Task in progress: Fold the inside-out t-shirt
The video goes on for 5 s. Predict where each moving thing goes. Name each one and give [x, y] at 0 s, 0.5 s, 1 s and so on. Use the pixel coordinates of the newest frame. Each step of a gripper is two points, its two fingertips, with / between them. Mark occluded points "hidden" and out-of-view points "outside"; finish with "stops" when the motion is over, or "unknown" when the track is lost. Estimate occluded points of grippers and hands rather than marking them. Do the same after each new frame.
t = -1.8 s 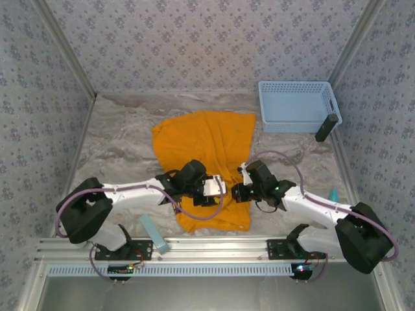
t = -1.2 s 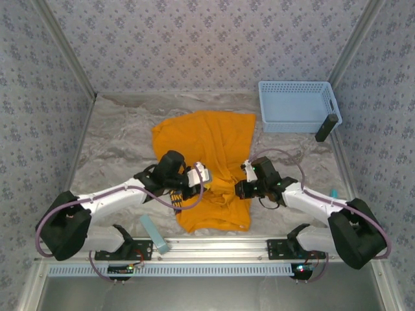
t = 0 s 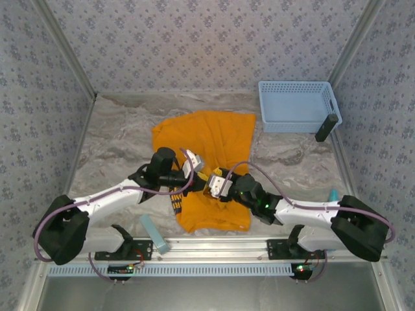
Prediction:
robot's left gripper: [210, 182]/[210, 182] [206, 181]/[207, 184] [204, 189]/[209, 205] [202, 190]/[208, 204] [209, 183]/[210, 184] [203, 178]/[203, 178] [207, 184]/[207, 184] [203, 184]/[203, 184] [202, 189]/[202, 190] [197, 188]/[199, 189] [194, 185]/[198, 186]
robot's right gripper: [210, 182]/[214, 172] [218, 174]/[224, 164] [226, 168]/[246, 151] [240, 161]/[262, 156] [237, 171]/[257, 165] [212, 223]/[216, 201] [204, 203]/[203, 195] [223, 205]/[223, 205] [205, 210]/[202, 197] [210, 204]/[208, 195] [214, 218]/[214, 218]

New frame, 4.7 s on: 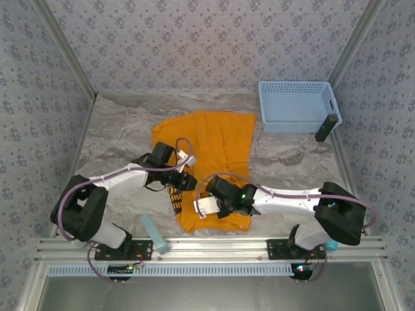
robot's left gripper: [196, 185]/[199, 186] [193, 185]/[198, 187] [200, 192]/[207, 197] [203, 194]/[210, 200] [209, 199]/[209, 199] [208, 195]/[208, 195] [205, 190]/[205, 190] [207, 187]/[207, 187] [207, 189]/[208, 189] [207, 188]/[207, 188] [207, 184]/[207, 184]
robot's right gripper: [211, 204]/[211, 202] [219, 228]/[217, 224] [213, 222]/[211, 209] [217, 212]/[218, 198] [215, 231]/[212, 218] [215, 226]/[213, 217] [217, 232]/[216, 230] [211, 220]/[212, 205] [205, 207]/[210, 195] [202, 227]/[202, 213] [203, 219]/[205, 203]

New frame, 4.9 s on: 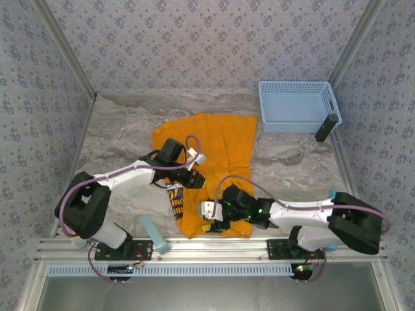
robot's left gripper: [207, 185]/[207, 185] [207, 184]/[207, 184] [207, 186]/[207, 186] [205, 184]/[205, 184] [205, 187]/[205, 187] [204, 187]/[204, 187] [203, 187]/[203, 188] [199, 163]/[200, 164] [191, 172]/[192, 172] [184, 162]/[190, 161] [198, 158]/[204, 162]
robot's right gripper: [203, 227]/[202, 211] [207, 210]/[213, 194] [200, 223]/[201, 207] [204, 231]/[202, 221] [208, 223]/[206, 214] [208, 218]/[209, 205] [210, 224]/[210, 221] [202, 202]/[202, 201] [184, 217]/[183, 217] [187, 231]/[180, 224] [216, 178]/[225, 167]

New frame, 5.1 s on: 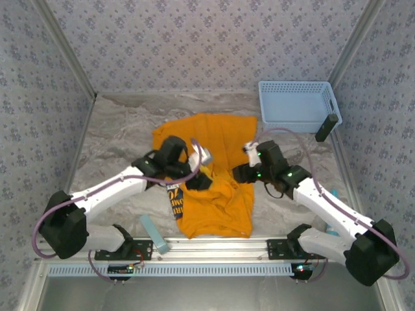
orange t-shirt: [207, 170] [207, 170] [207, 170] [205, 163] [203, 156] [203, 155] [203, 155] [203, 155] [202, 153] [193, 111] [160, 122]
robot's left gripper: [210, 174]/[214, 182] [248, 212]/[245, 226] [252, 226]/[247, 235] [245, 193]/[245, 193] [233, 152]/[233, 153] [230, 145]/[230, 145] [230, 145]/[230, 145] [228, 146]/[229, 146] [219, 135]/[219, 136] [159, 24]/[159, 24] [177, 81]/[178, 81]
robot's right gripper: [233, 172]/[244, 167] [264, 179]/[275, 186] [271, 171]/[281, 180] [266, 176]/[276, 184] [216, 195]/[228, 192] [200, 200]/[210, 198] [207, 198]/[220, 198] [202, 203]/[210, 204] [210, 188]/[210, 188] [253, 95]/[253, 95] [209, 147]/[219, 134]

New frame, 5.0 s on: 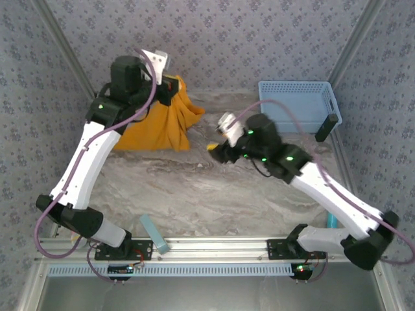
orange t-shirt: [160, 122] [164, 150] [164, 151] [184, 140] [203, 129] [223, 117] [201, 70] [199, 113] [200, 136] [200, 138] [201, 140]
robot's left gripper: [177, 80]/[177, 80] [181, 108]/[182, 108] [181, 113]/[182, 113] [159, 82]/[159, 82] [153, 59]/[153, 59] [165, 49]/[166, 49] [159, 13]/[159, 14] [171, 122]/[176, 124] [161, 170]/[171, 172] [168, 156]/[185, 156] [179, 162]/[193, 158]
robot's right gripper: [210, 146]/[220, 133] [217, 147]/[223, 128] [203, 136]/[205, 128] [218, 79]/[218, 79] [250, 53]/[251, 52] [251, 37]/[252, 36] [243, 7]/[243, 6] [238, 109]/[240, 107] [231, 175]/[237, 158] [210, 165]/[214, 155] [202, 190]/[203, 187]

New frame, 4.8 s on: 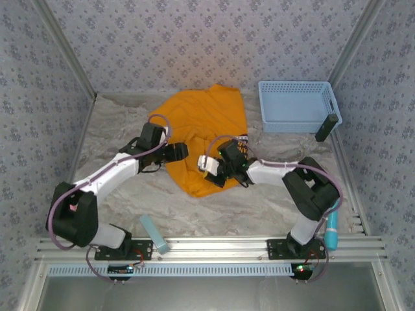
orange t-shirt: [200, 138] [202, 143] [202, 143] [203, 144] [204, 145] [204, 146] [204, 146] [204, 146] [207, 150] [209, 153] [209, 153]
robot's left gripper: [172, 155]/[186, 152] [193, 164]/[205, 162] [190, 169]/[190, 169] [177, 180]/[184, 178] [186, 172]/[196, 171] [183, 165]/[183, 165] [180, 175]/[187, 174] [193, 170]/[193, 170] [181, 173]/[182, 173] [202, 170]/[211, 172] [201, 169]/[201, 169]
robot's right gripper: [204, 176]/[204, 175] [206, 177]/[209, 168] [207, 168]/[208, 168] [214, 172]/[218, 168] [202, 166]/[202, 165] [215, 161]/[216, 161] [209, 166]/[211, 159] [207, 167]/[207, 167] [222, 173]/[222, 173] [217, 165]/[217, 165] [225, 157]/[225, 156]

